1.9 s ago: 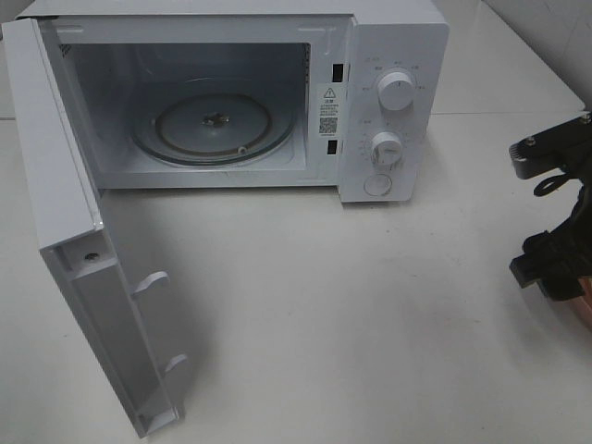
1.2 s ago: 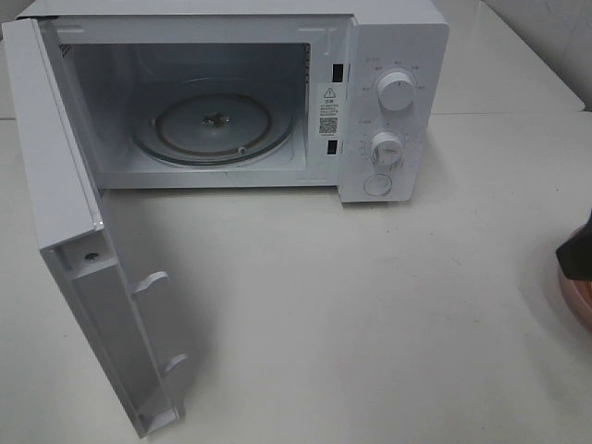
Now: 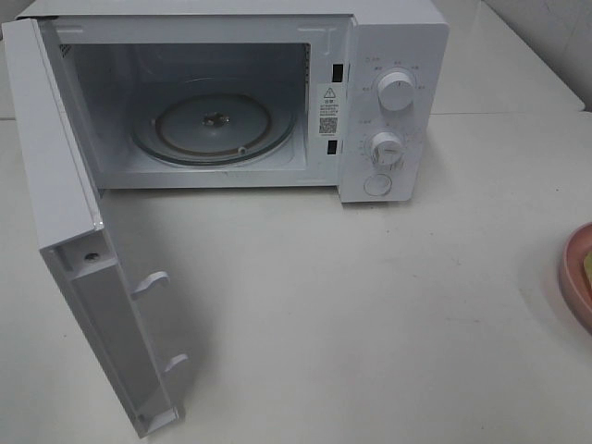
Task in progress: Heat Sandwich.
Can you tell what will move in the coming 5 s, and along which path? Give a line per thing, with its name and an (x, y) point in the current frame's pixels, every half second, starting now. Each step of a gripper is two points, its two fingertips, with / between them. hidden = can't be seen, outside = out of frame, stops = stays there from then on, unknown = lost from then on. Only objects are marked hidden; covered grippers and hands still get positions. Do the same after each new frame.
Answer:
white microwave door: (83, 218) (83, 218) (83, 218) (83, 218) (83, 218) (83, 218) (83, 218) (83, 218) (83, 218) (115, 196) (167, 158)

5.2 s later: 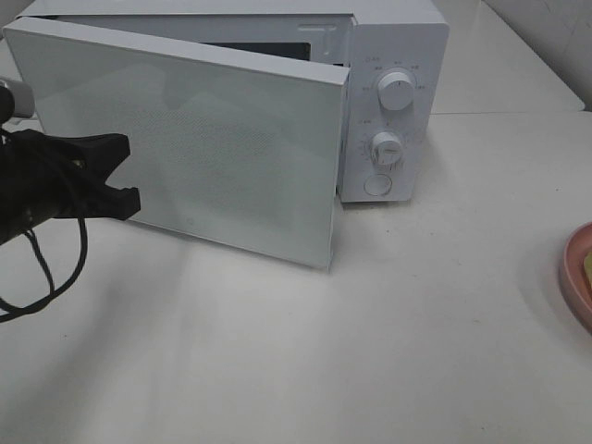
white microwave door: (188, 143) (194, 121) (194, 121) (195, 117) stops
left gripper: (127, 144)/(138, 201) (189, 124)/(211, 172) (253, 105)/(281, 149) (284, 103)/(317, 143) (315, 100)/(353, 137) (298, 106)/(336, 141) (280, 122)/(316, 157) (256, 181)/(280, 221) (231, 241)/(244, 285) (131, 245)/(139, 311) outside

